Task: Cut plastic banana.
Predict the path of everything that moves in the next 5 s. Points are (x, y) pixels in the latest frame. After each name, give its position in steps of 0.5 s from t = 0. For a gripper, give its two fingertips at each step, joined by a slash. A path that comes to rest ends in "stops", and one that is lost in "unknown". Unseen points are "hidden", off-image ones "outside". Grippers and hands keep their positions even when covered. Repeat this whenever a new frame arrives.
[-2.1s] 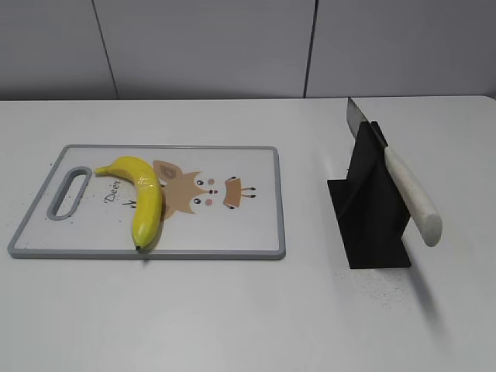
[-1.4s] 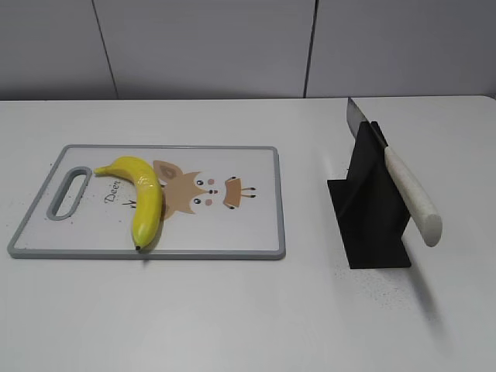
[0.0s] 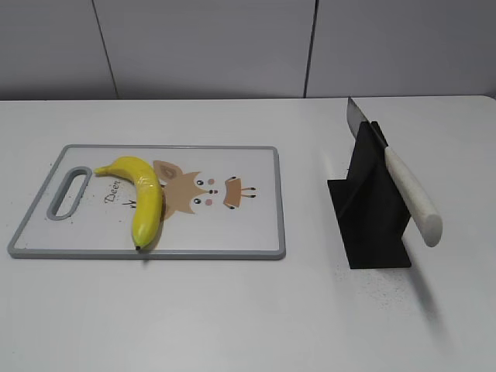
white-handled knife: (393, 165) (393, 165) (393, 165) (393, 165) (393, 165) (393, 165) (393, 165) (393, 166) (397, 164) (408, 159) (413, 151)
robot's right gripper: outside outside outside outside (475, 174)/outside (410, 207)/(461, 199) (394, 230)/(443, 223) (409, 234)/(427, 231) (411, 233)/(429, 232) (424, 217)/(442, 216) (430, 204)/(449, 203)

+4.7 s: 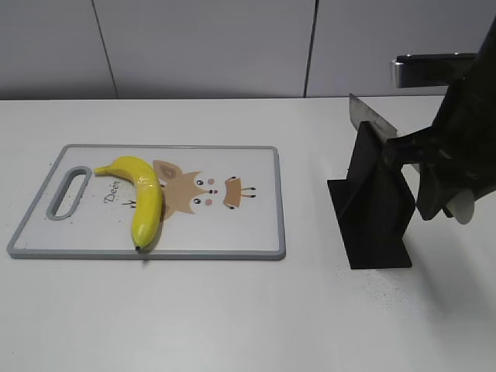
white-handled knife: (411, 155) (413, 141) (408, 85) (382, 56) (320, 79) (265, 83) (210, 87) (174, 97) (167, 94) (166, 115) (163, 110)
robot's left gripper: outside outside outside outside outside outside outside (76, 22)/(78, 60) (105, 84)/(104, 112) (95, 75)/(97, 101) (95, 87)/(98, 111)
robot's right gripper: (426, 209)/(445, 208) (431, 195)/(450, 194) (425, 131)/(445, 131) (433, 103)/(449, 96) (400, 113)/(406, 102) (342, 88)/(342, 76) (301, 95)/(299, 84) (275, 114)/(274, 105) (261, 115)/(260, 105) (258, 134)/(258, 126) (257, 126)/(256, 117)

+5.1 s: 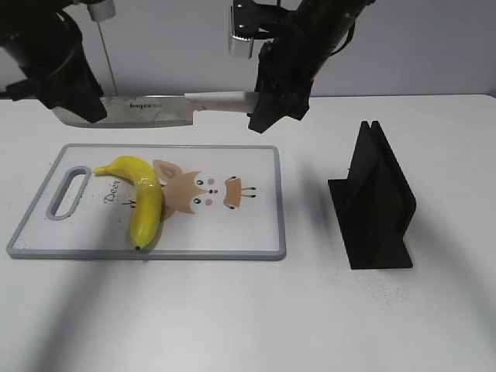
white-handled knife: (163, 108) (165, 131) (167, 155) (168, 169) (168, 168) (166, 164) (156, 140) (153, 126) (151, 116) (153, 109) (169, 88)
yellow plastic banana: (143, 195) (142, 195) (142, 194) (141, 193) (141, 191) (140, 191) (134, 201) (132, 204) stops
robot's left gripper: (96, 91)/(99, 116) (105, 114)/(105, 116) (112, 151)/(112, 153) (115, 183)/(115, 185) (116, 183)/(116, 185) (115, 183)/(116, 185) (100, 159)/(100, 161) (89, 129)/(89, 131) (90, 104)/(106, 144) (58, 32)/(89, 76) outside/(12, 26)
robot's right gripper: (257, 126)/(256, 117) (258, 126)/(257, 117) (258, 139)/(257, 131) (252, 184)/(251, 175) (251, 182)/(251, 173) (249, 173)/(248, 163) (241, 147)/(240, 137) (241, 117)/(240, 106) (239, 126)/(240, 117) (239, 117)/(240, 107) (254, 109)/(256, 99)

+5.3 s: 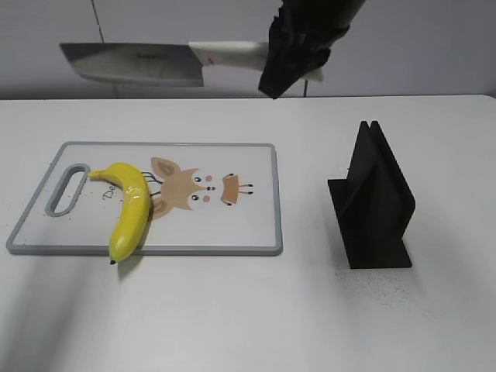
white-handled knife: (182, 63) (222, 2) (281, 23) (345, 72) (392, 99) (429, 107) (421, 112) (409, 121) (401, 136) (398, 154) (401, 168)
robot's right gripper: (269, 87)/(274, 78) (290, 34)/(302, 29) (329, 48)/(344, 44) (376, 120)/(393, 116) (432, 175)/(451, 172) (455, 158)/(476, 157) (433, 162)/(453, 162) (413, 174)/(432, 173) (408, 186)/(426, 184) (409, 199)/(427, 198) (410, 218)/(429, 217)

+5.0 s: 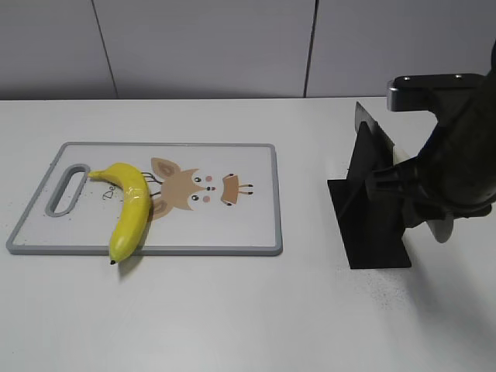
white-handled knife: (401, 168) (401, 176) (401, 184) stops
robot's right gripper: (410, 218)/(429, 217) (418, 235)/(437, 234) (411, 239)/(446, 237) (393, 231)/(459, 224) (380, 91)/(444, 82) (428, 45)/(493, 26) outside outside outside stops

